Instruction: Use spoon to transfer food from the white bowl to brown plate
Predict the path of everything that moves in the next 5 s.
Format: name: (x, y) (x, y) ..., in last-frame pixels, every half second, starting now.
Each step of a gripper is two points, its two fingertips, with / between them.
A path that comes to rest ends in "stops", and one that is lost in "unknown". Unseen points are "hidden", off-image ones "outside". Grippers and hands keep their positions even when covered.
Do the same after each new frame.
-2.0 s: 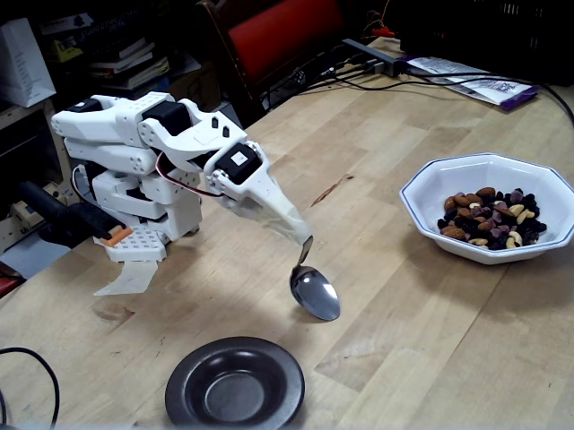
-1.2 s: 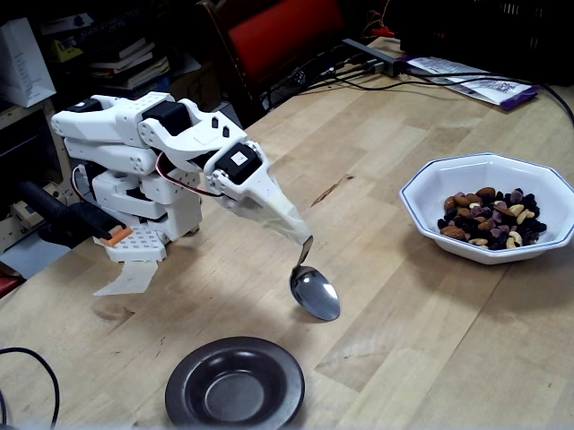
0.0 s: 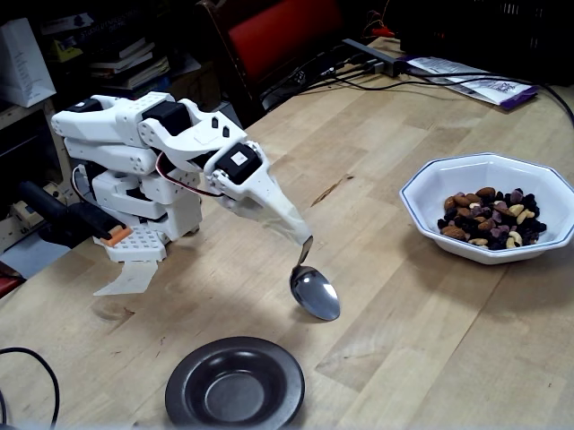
metal spoon: (312, 285) (312, 285) (308, 281) (311, 233) (335, 144) (370, 100) (394, 128) (418, 156) (411, 163) (412, 146) (430, 148)
gripper: (300, 256)/(300, 256) (300, 256)/(300, 256) (300, 254)/(300, 253) (306, 155)/(306, 154) (344, 94)/(344, 93) (393, 51)/(394, 50) (439, 58)/(440, 57) (447, 113)/(448, 113) (443, 120)/(444, 119) (441, 97)/(443, 96) (450, 108)/(452, 107)

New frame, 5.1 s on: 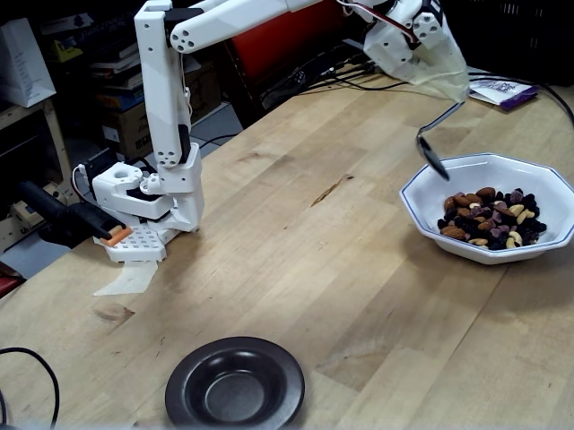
metal spoon: (433, 148) (450, 157) (448, 197) (448, 205) (444, 193) (431, 185) (435, 199) (440, 205) (443, 211) (470, 206) (473, 205)
brown almond: (453, 233) (453, 233) (453, 233) (453, 233) (453, 233) (453, 233) (457, 235) (464, 238) (468, 240) (488, 228) (490, 228)
gripper: (461, 101)/(462, 100) (480, 103)/(482, 102) (483, 152)/(484, 151) (481, 162)/(483, 161) (477, 142)/(478, 141) (468, 142)/(469, 142) (472, 156)/(474, 155) (482, 164)/(483, 163) (484, 178)/(486, 177) (507, 165)/(508, 164) (515, 159)/(516, 159)

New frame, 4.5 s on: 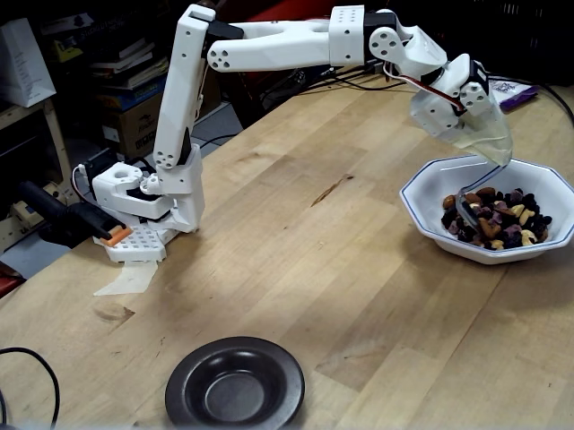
metal spoon: (470, 206) (473, 205) (475, 204) (478, 202) (480, 217) (486, 223) (479, 224) (481, 222) (489, 219) (504, 217) (522, 200)
purple dried fruit cube: (492, 223) (494, 221) (495, 219) (496, 218) (498, 226) (498, 233) (496, 235) (500, 232) (508, 228) (522, 227) (547, 217)
brown almond: (488, 228) (490, 228) (493, 227) (495, 227) (501, 236) (503, 241) (500, 243) (502, 241) (507, 236) (524, 236) (547, 314)
gripper: (507, 165)/(508, 164) (515, 159)/(516, 159) (515, 159)/(516, 159) (514, 161)/(515, 160) (511, 187)/(512, 187) (510, 197)/(511, 197) (502, 194)/(502, 193) (508, 182)/(509, 182) (513, 176)/(514, 175) (523, 171)/(524, 170) (525, 137)/(526, 136)

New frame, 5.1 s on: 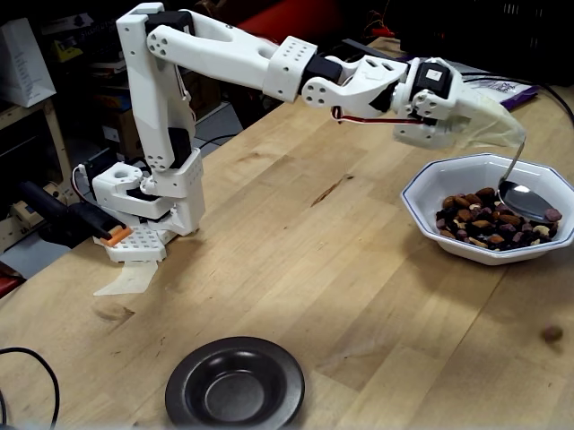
metal spoon: (526, 196) (518, 174) (486, 176) (414, 225) (349, 273) (300, 301) (259, 322) (251, 324) (245, 331) (243, 331) (253, 316)
purple dried fruit cube: (552, 215) (550, 193) (521, 198) (446, 255) (374, 312) (319, 343) (274, 368) (266, 365) hidden hidden hidden
brown almond: (552, 334) (564, 353) (572, 364) stops
gripper: (525, 132)/(526, 131) (518, 78)/(518, 77) (460, 122)/(460, 121) (378, 139)/(377, 138) (311, 165)/(310, 164) (257, 237)/(256, 236) (227, 251)/(226, 250) (220, 253)/(219, 252) (219, 272)/(219, 271) (219, 275)/(218, 274) (248, 261)/(248, 261)

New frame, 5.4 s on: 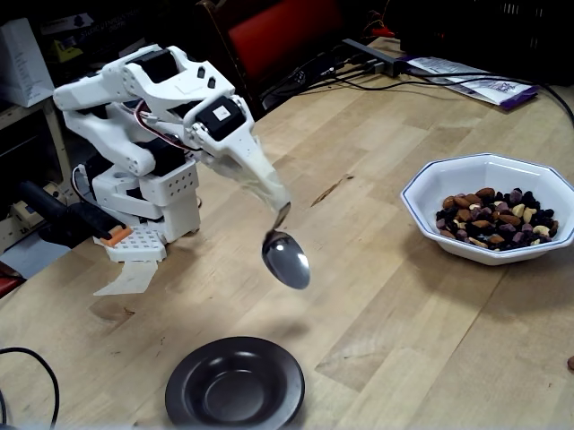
metal spoon: (284, 254) (244, 252) (239, 252) (295, 221) (306, 211) stops
gripper: (285, 199)/(285, 198) (253, 211)/(254, 211) (249, 214)/(249, 214) (290, 169)/(290, 168) (296, 151)/(296, 150) stops

